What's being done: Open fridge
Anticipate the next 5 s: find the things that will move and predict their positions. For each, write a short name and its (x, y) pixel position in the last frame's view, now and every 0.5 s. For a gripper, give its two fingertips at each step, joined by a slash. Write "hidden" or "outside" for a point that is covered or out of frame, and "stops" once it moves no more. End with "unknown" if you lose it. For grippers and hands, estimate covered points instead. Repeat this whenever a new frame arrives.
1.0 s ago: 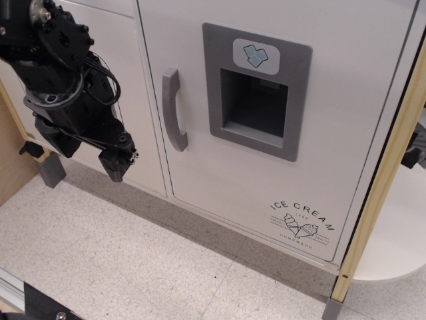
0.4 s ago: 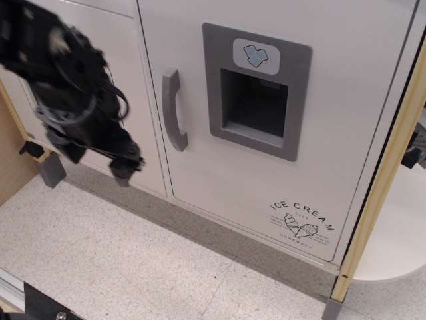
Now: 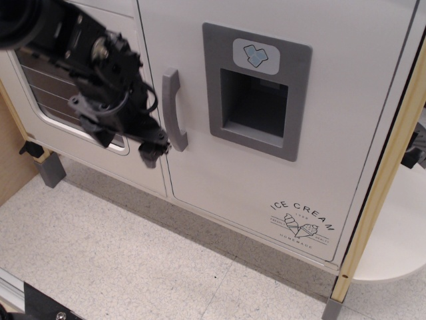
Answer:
white toy fridge door with gray handle: (268, 110) (268, 110) (268, 110) (268, 110) (261, 115) (254, 122) (254, 123) (256, 120) (256, 120) (256, 120) (253, 123)
black robot gripper: (106, 147)/(151, 167) (119, 113)/(162, 129) (136, 105)/(170, 115) (154, 109)/(171, 112) (148, 124)/(163, 128) (124, 145)/(144, 152) (59, 145)/(97, 165) (27, 91)/(79, 97) (13, 48)/(67, 37) (11, 8)/(62, 30) (82, 19)/(123, 7)

